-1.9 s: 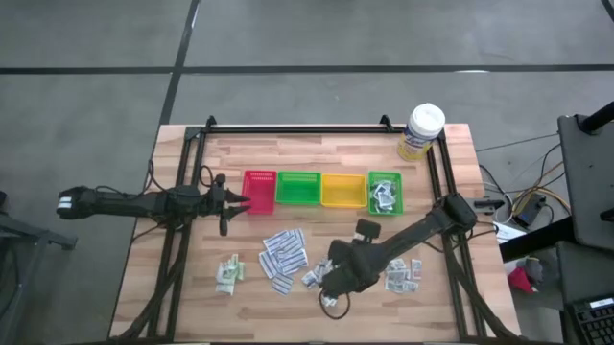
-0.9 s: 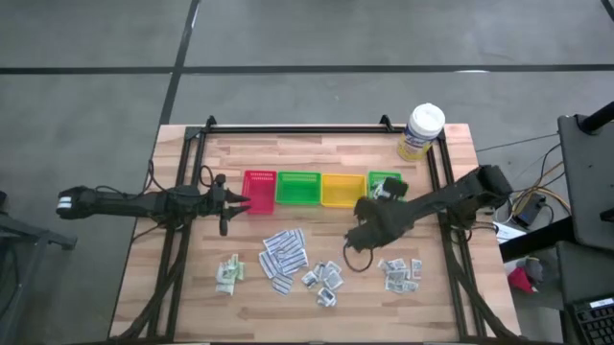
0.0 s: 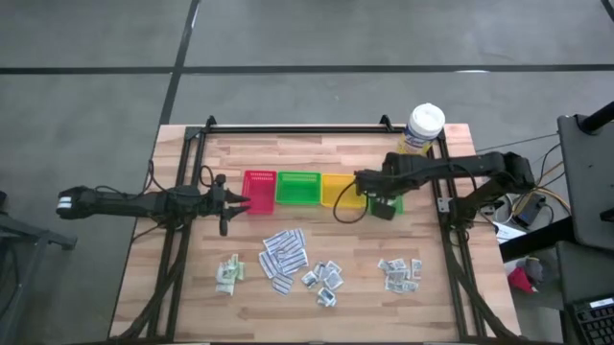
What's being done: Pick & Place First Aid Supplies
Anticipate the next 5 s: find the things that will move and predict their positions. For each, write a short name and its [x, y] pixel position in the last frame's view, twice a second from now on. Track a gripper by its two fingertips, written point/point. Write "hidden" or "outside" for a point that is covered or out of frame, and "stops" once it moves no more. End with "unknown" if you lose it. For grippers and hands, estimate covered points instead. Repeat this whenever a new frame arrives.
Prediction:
robot's right gripper: [383, 188]/[383, 188] [382, 196]/[382, 196] [380, 194]/[380, 194] [378, 194]/[378, 194] [377, 195]/[378, 191] [366, 207]/[367, 202] [359, 240]/[358, 235] [353, 269]/[352, 263] [348, 272]/[347, 267] [340, 274]/[339, 268] [335, 279]/[334, 274]

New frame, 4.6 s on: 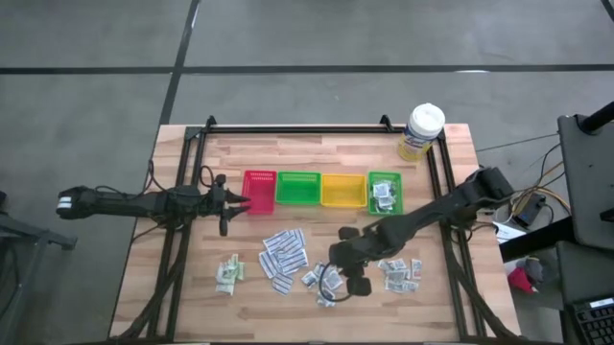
robot's right gripper: [340, 274]/[339, 269] [336, 280]/[335, 275] [334, 282]/[332, 276] [331, 282]/[329, 277] [331, 280]/[329, 275] [334, 277]/[332, 272] [334, 275]/[333, 272] [334, 270]/[334, 269] [335, 268]/[335, 268] [344, 265]/[344, 265] [365, 258]/[365, 258]

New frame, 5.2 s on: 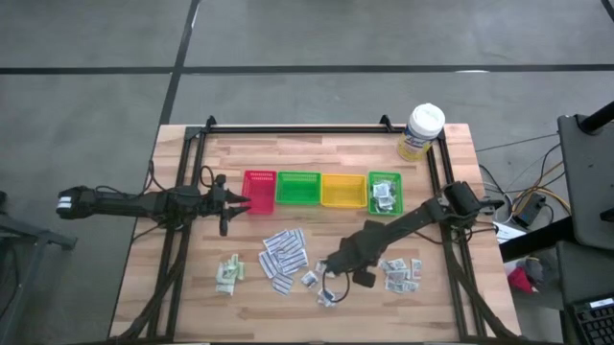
robot's right gripper: [371, 255]/[371, 255] [386, 231]/[386, 231] [402, 208]/[402, 208] [400, 205]/[400, 205] [391, 196]/[391, 196] [392, 194]/[392, 194] [391, 195]/[391, 195] [390, 196]/[390, 196] [389, 196]/[390, 196] [385, 199]/[392, 197] [377, 196]/[385, 193]

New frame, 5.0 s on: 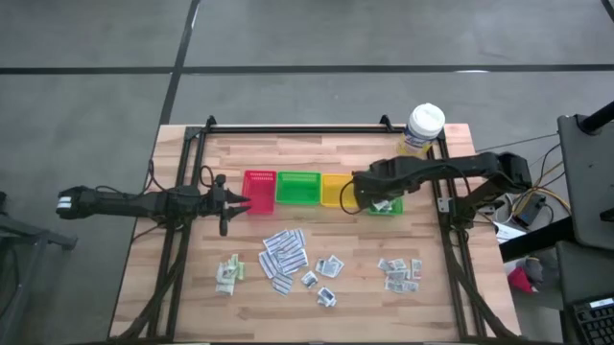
robot's right gripper: [377, 196]/[385, 193] [361, 200]/[366, 197] [348, 225]/[350, 221] [340, 255]/[339, 250] [331, 271]/[329, 267] [334, 269]/[330, 262] [330, 267]/[326, 259] [326, 265]/[322, 257] [325, 265]/[320, 256] [326, 266]/[322, 258] [330, 265]/[327, 257]

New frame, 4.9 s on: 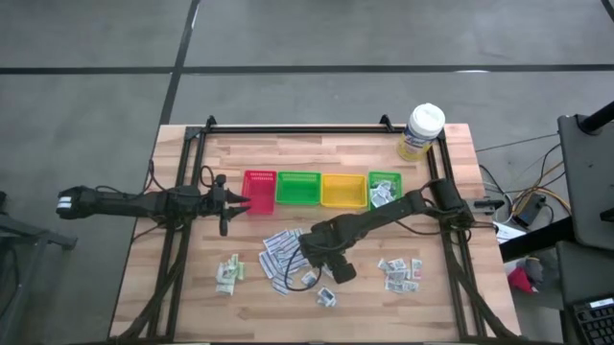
robot's right gripper: [330, 265]/[326, 257] [326, 263]/[322, 255] [325, 263]/[322, 255] [326, 261]/[324, 256] [324, 257]/[324, 257] [317, 245]/[317, 245] [338, 211]/[338, 211] [354, 196]/[354, 196] [394, 178]/[394, 178] [398, 180]/[398, 180] [393, 187]/[393, 187]

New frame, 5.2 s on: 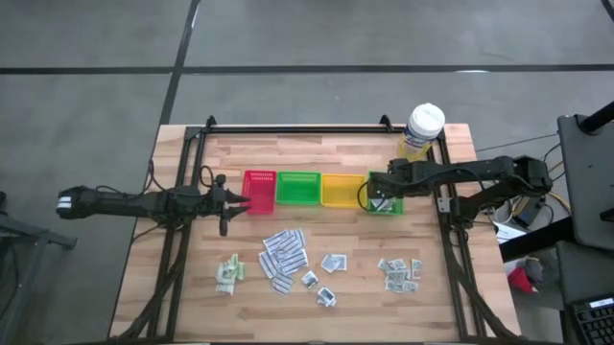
robot's right gripper: [391, 189]/[391, 189] [390, 189]/[390, 189] [387, 190]/[390, 189] [384, 190]/[392, 189] [376, 199]/[382, 197] [363, 219]/[367, 215] [350, 251]/[349, 244] [339, 270]/[335, 262] [336, 273]/[332, 265] [336, 276]/[332, 269] [333, 277]/[330, 271]

